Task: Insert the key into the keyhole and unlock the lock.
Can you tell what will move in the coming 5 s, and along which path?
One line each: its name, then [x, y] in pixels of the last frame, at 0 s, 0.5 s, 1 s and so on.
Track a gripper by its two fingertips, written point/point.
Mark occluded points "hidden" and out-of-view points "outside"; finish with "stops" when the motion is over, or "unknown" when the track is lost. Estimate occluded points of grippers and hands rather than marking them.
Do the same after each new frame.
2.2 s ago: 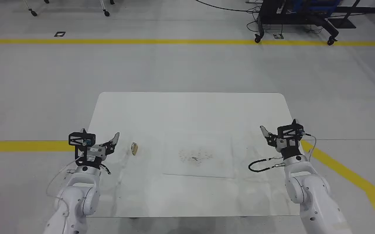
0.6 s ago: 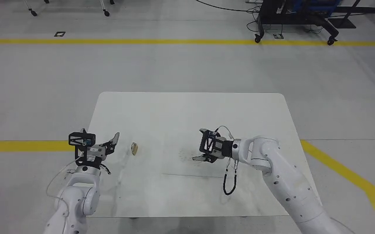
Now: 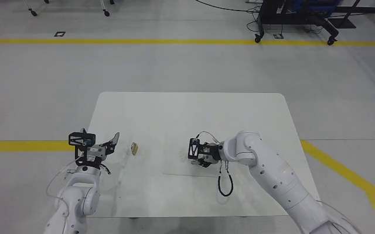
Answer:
small silver key: hidden hidden [192, 150] [192, 145] [188, 138] [182, 132] [177, 126] [175, 123] stops
robot's left gripper: [85, 130]/[122, 134] [85, 130]/[122, 134] [85, 130]/[122, 134] [83, 129]/[121, 133] [146, 138]/[152, 157] [152, 135]/[146, 148] [161, 126]/[141, 120] [170, 121]/[164, 121] [170, 121]/[167, 121] [172, 121]/[172, 121] [172, 122]/[172, 122]
robot's right gripper: [192, 165]/[194, 150] [193, 160]/[193, 159] [191, 155]/[191, 155] [192, 147]/[192, 147] [182, 131]/[182, 131] [187, 127]/[187, 127] [179, 122]/[179, 122] [176, 118]/[176, 118] [175, 117]/[175, 117] [174, 119]/[174, 119] [174, 122]/[174, 122]

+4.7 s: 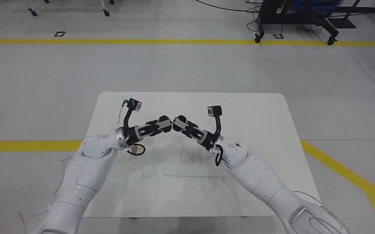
small silver key: [173, 122] [172, 123] [168, 119] [166, 122] [173, 140] [173, 139] [175, 140] [185, 130] [195, 120] stops
robot's left gripper: [172, 121]/[172, 121] [171, 122]/[171, 122] [161, 116]/[161, 116] [162, 124]/[162, 124] [172, 139]/[172, 139] [173, 139]/[173, 139] [175, 139]/[175, 139] [161, 128]/[163, 129] [118, 131]/[125, 135] [124, 140]/[143, 141] [132, 144]/[144, 144]
robot's right gripper: [174, 120]/[174, 120] [174, 123]/[173, 122] [185, 122]/[179, 120] [179, 132]/[184, 133] [176, 140]/[181, 141] [175, 139]/[178, 140] [176, 140]/[176, 140] [183, 130]/[183, 130] [197, 121]/[197, 121] stops

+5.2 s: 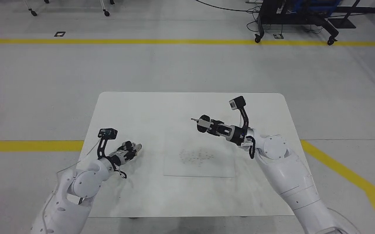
small silver key: [195, 120] [195, 120] [195, 120] [195, 120] [193, 119] [187, 115] [182, 128] [177, 134] [176, 128] [177, 123] [176, 121]
brass padlock: [134, 149] [136, 150] [137, 146] [138, 138] [128, 121] [138, 118] [151, 118] [159, 119] [164, 121] stops
robot's left gripper: [133, 145]/[144, 145] [137, 144]/[138, 144] [142, 145]/[142, 145] [136, 131]/[135, 131] [126, 115]/[125, 115] [139, 113]/[138, 112] [157, 114]/[156, 114] [159, 113]/[159, 113] [165, 115]/[165, 115] stops
robot's right gripper: [197, 121]/[197, 121] [197, 121]/[197, 121] [197, 121]/[197, 121] [197, 121]/[197, 121] [195, 120]/[195, 120] [189, 116]/[189, 116] [182, 134]/[182, 134] [179, 135]/[179, 135] [180, 126]/[180, 126] [176, 127]/[176, 127] [175, 125]/[175, 125]

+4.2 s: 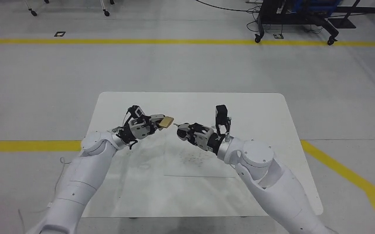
small silver key: [177, 125] [177, 122] [176, 120] [175, 118] [173, 119] [172, 119] [172, 119] [172, 118] [170, 118] [170, 116] [169, 114]
brass padlock: [165, 122] [164, 120] [163, 118] [162, 116] [162, 116] [162, 117] [162, 117] [161, 116] [161, 115] [160, 114] [159, 113]
robot's left gripper: [165, 116]/[165, 116] [164, 116]/[164, 115] [165, 116]/[164, 115] [163, 109]/[162, 109] [162, 109]/[162, 109] [162, 110]/[162, 110] [162, 110]/[162, 110] [161, 108]/[161, 107] [162, 108]/[161, 107] [161, 106]/[161, 106] [160, 104]/[159, 104]
robot's right gripper: [179, 126]/[179, 126] [175, 126]/[176, 127] [174, 125]/[174, 125] [178, 117]/[178, 117] [175, 119]/[175, 119] [173, 119]/[173, 120] [174, 119]/[174, 119] [174, 118]/[174, 118] [173, 117]/[173, 117] [172, 117]/[172, 117] [173, 113]/[173, 114]

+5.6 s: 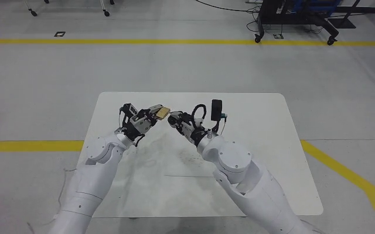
small silver key: [171, 113] [175, 120] stops
brass padlock: [162, 113] [168, 117] [171, 119] [171, 119] [172, 118] [169, 116] [170, 116] [171, 116] stops
robot's left gripper: [162, 105]/[162, 105] [171, 111]/[171, 110] [172, 112]/[171, 111] [173, 112]/[172, 112] [175, 111]/[174, 111] [170, 107]/[169, 107] [171, 108]/[171, 108] [172, 110]/[172, 109] stops
robot's right gripper: [172, 113]/[172, 113] [182, 124]/[182, 124] [181, 122]/[181, 123] [181, 122]/[181, 122] [183, 119]/[183, 120] [181, 119]/[181, 119] [181, 119]/[181, 119] [183, 119]/[183, 119] [183, 120]/[183, 120] [182, 121]/[182, 121] [180, 122]/[180, 122]

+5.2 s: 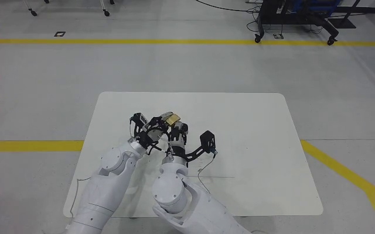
small silver key: [177, 122] hidden hidden hidden hidden hidden hidden [169, 120] [170, 119] stops
brass padlock: [172, 119] [171, 119] [169, 118] [170, 119] [170, 120] [168, 118] [166, 117] [164, 116] stops
robot's left gripper: [173, 113]/[173, 112] [171, 112]/[171, 111] [169, 111]/[168, 110] [171, 114]/[170, 114] [175, 116]/[175, 115] [174, 115]/[174, 114] [161, 101]/[160, 101] [164, 107]/[164, 106] stops
robot's right gripper: [180, 122]/[180, 122] [179, 114]/[182, 132] [171, 110]/[168, 135] [176, 120]/[175, 122] [177, 114]/[177, 114] [177, 113]/[177, 114] [176, 112]/[168, 137] [173, 115]/[164, 132] [172, 116]/[167, 124] [174, 112]/[169, 123] [171, 115]/[171, 116]

